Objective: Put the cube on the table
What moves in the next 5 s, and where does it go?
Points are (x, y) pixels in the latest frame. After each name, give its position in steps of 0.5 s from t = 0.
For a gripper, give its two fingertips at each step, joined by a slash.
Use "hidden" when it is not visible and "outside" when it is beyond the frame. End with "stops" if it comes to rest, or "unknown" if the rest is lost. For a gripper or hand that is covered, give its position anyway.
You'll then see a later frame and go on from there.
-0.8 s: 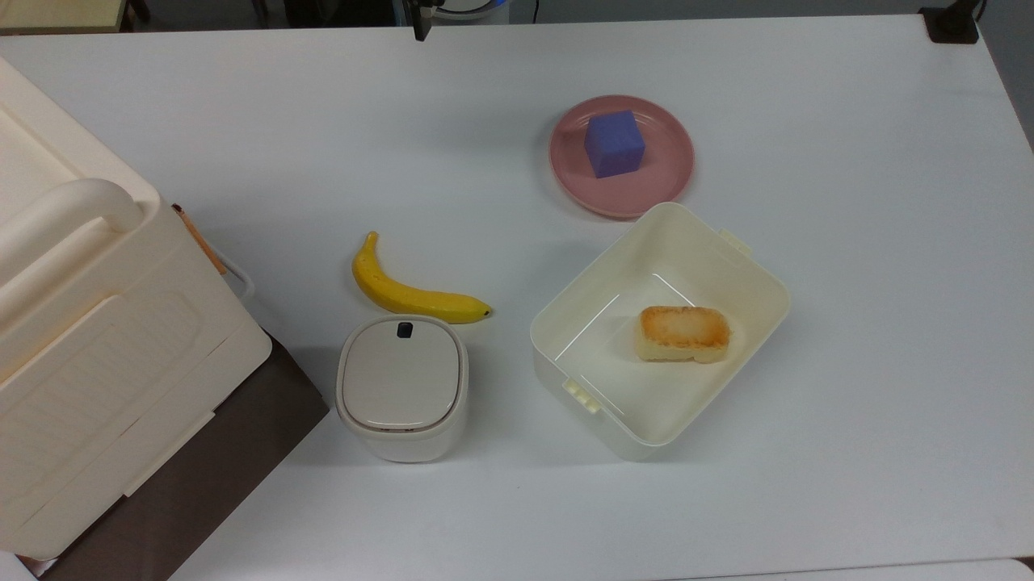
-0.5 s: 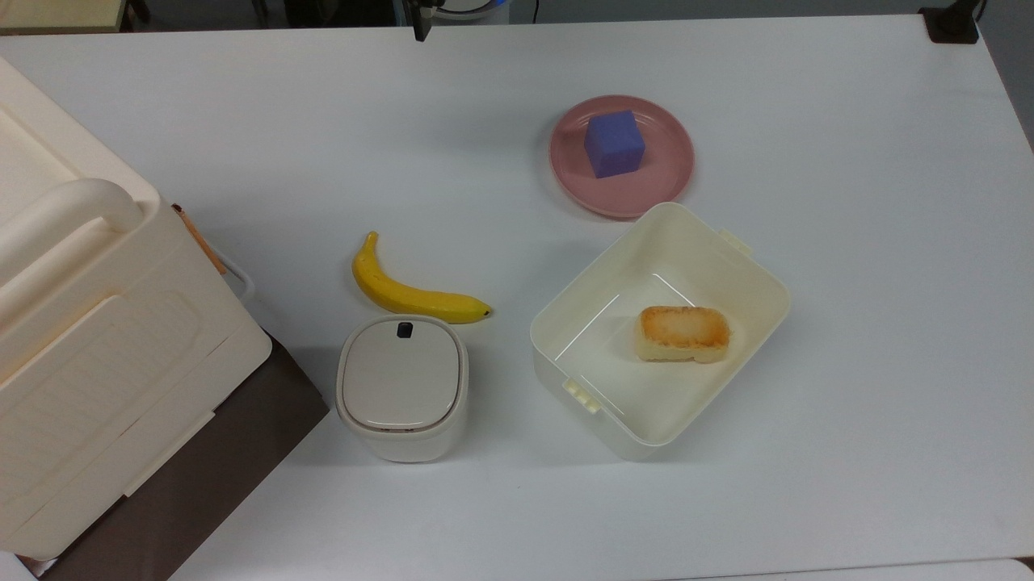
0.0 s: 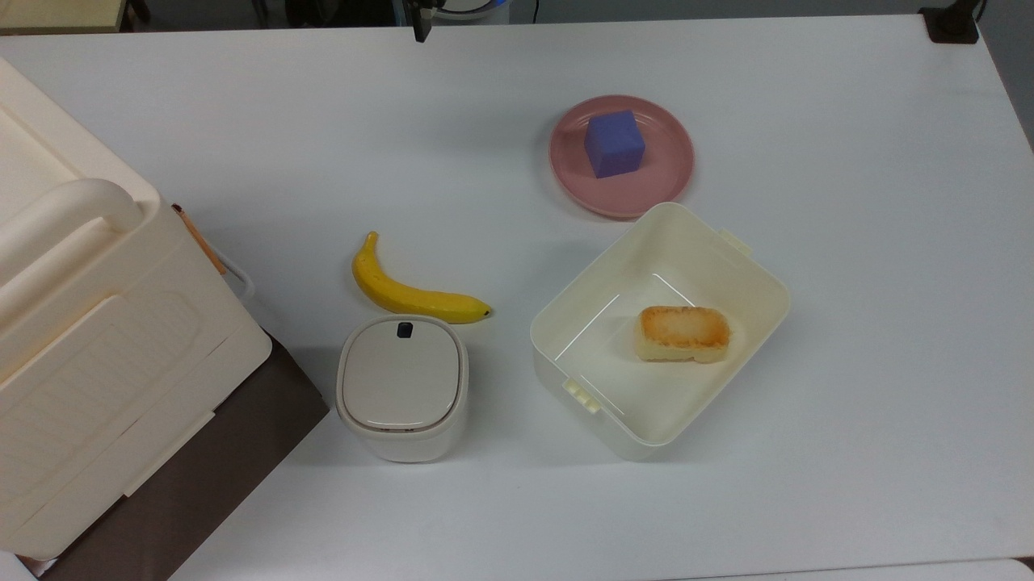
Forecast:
purple cube: (614, 144) (614, 144) (614, 144) (614, 144) (614, 144) (614, 144) (614, 144) (614, 144) (614, 144) (616, 147) (599, 162)
gripper: (332, 18)/(419, 36) (332, 19)/(419, 37) (333, 26)/(421, 40) (337, 39)/(425, 52) (432, 79)/(518, 82) (508, 87)/(584, 85) (554, 80)/(620, 76) (567, 99)/(627, 92) (581, 129)/(636, 123) (587, 146)/(627, 143) (589, 155)/(627, 158)

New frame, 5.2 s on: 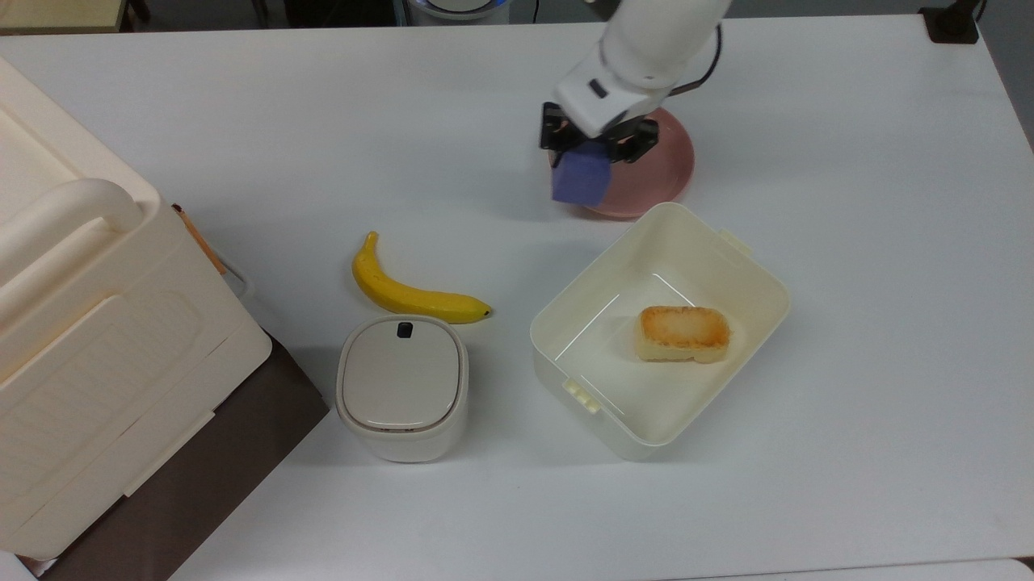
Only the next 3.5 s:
purple cube: (582, 173) (506, 196) (459, 219) (438, 229) stops
gripper: (559, 167)/(599, 173) (470, 182)/(513, 196) (433, 191)/(499, 214) (405, 180)/(475, 210) (343, 78)/(423, 111) outside outside/(322, 10) outside/(328, 13)

